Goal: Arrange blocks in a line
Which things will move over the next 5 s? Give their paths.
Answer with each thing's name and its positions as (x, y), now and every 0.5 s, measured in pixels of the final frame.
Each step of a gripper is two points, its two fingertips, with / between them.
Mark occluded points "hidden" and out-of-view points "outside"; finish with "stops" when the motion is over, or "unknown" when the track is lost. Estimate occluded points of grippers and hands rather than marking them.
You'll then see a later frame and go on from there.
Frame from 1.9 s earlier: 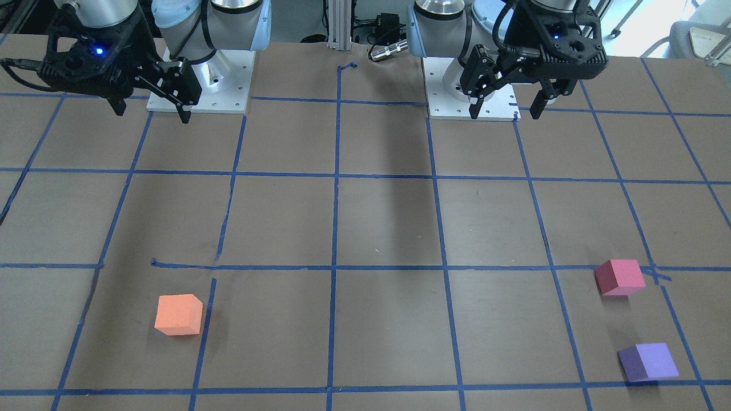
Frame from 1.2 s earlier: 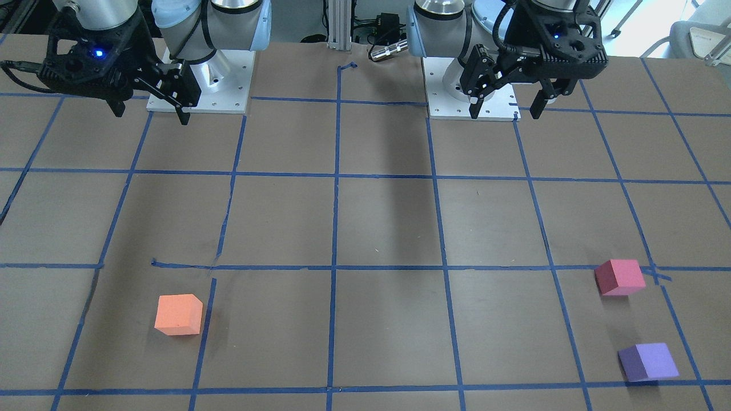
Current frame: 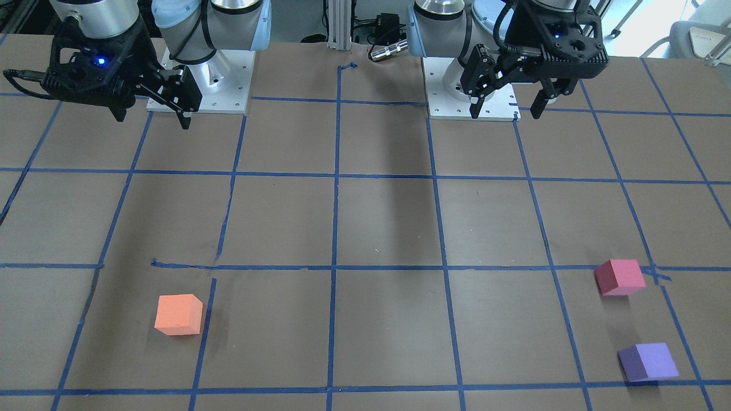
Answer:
orange block: (178, 315) (178, 315) (178, 315) (178, 315) (178, 316) (178, 316) (178, 317) (248, 316) (313, 314) (339, 311) (360, 308)
robot's right gripper: (184, 131)/(124, 124) (185, 201)/(127, 195) (196, 274)/(143, 269) (191, 305)/(143, 298) (199, 312)/(154, 306) (201, 313)/(159, 313) (195, 314)/(165, 315) (254, 311)/(223, 311) (334, 309)/(305, 309) (362, 307)/(335, 307) (373, 303)/(346, 305)

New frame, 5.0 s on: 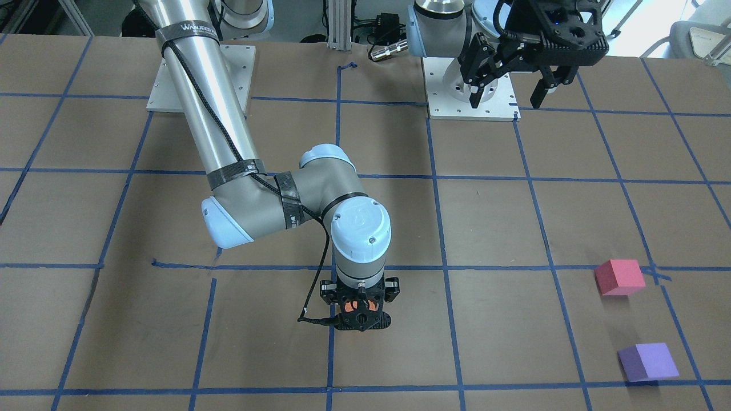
orange block: (360, 308) (361, 308) (362, 308) (362, 308) (362, 308) (362, 308) (363, 308) (365, 308) (365, 308) (367, 303) (432, 308)
robot's left gripper: (530, 106)/(475, 106) (533, 118)/(477, 118) (526, 165)/(474, 167) (498, 239)/(449, 241) (415, 291)/(368, 296) (376, 313)/(330, 314) (390, 316)/(344, 315) (391, 309)/(348, 311) (384, 307)/(348, 309) (379, 304)/(353, 306) (431, 306)/(405, 311)
robot's right gripper: (372, 303)/(345, 304) (384, 304)/(340, 306) (359, 279)/(309, 280) (293, 232)/(236, 233) (243, 176)/(186, 178) (232, 172)/(175, 174) (230, 162)/(173, 164) (231, 142)/(173, 144) (223, 146)/(166, 146) (218, 146)/(160, 147) (217, 144)/(159, 145)

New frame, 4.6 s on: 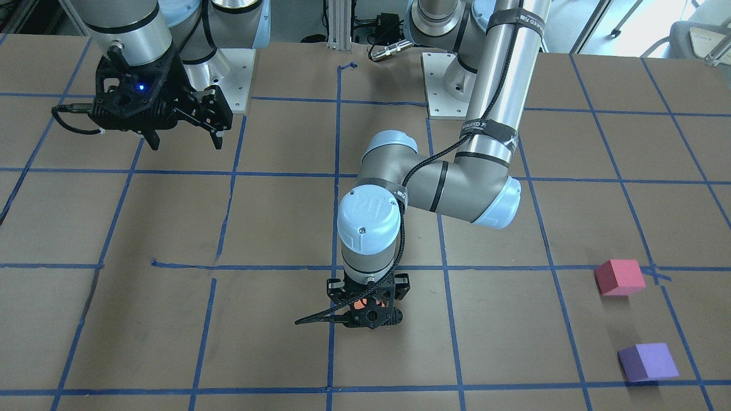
orange block: (368, 303) (442, 309) (517, 315) (596, 321) (646, 322) (643, 320) (641, 318) (638, 319) stops
robot's left gripper: (381, 304)/(355, 306) (443, 306)/(416, 312) (550, 311)/(523, 317) (638, 322)/(612, 326) (664, 318)/(639, 321) (662, 316)/(638, 317) (652, 318)/(629, 318) (644, 319)/(621, 319) (643, 323)/(620, 323) (643, 323)/(618, 323) (665, 313)/(622, 312)
robot's right gripper: (218, 146)/(160, 146) (217, 145)/(159, 145) (215, 145)/(157, 145) (215, 145)/(157, 145) (214, 146)/(156, 145) (212, 146)/(154, 145) (210, 147)/(151, 145) (209, 146)/(151, 145) (210, 145)/(151, 144) (211, 140)/(153, 139) (200, 136)/(142, 134)

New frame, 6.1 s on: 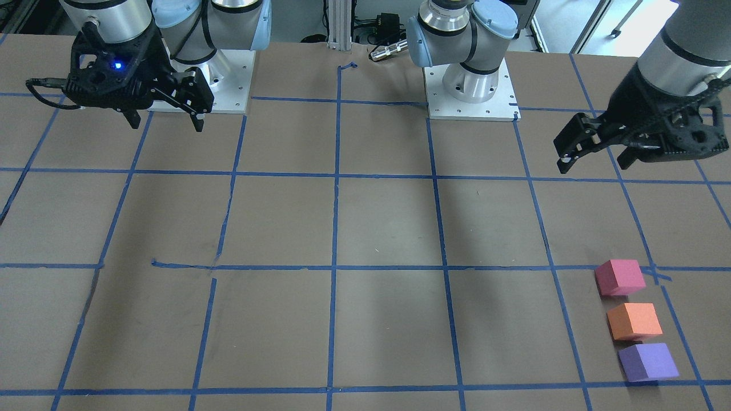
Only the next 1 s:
robot's left gripper: (615, 166)/(561, 170) (522, 141)/(465, 143) (510, 129)/(453, 130)

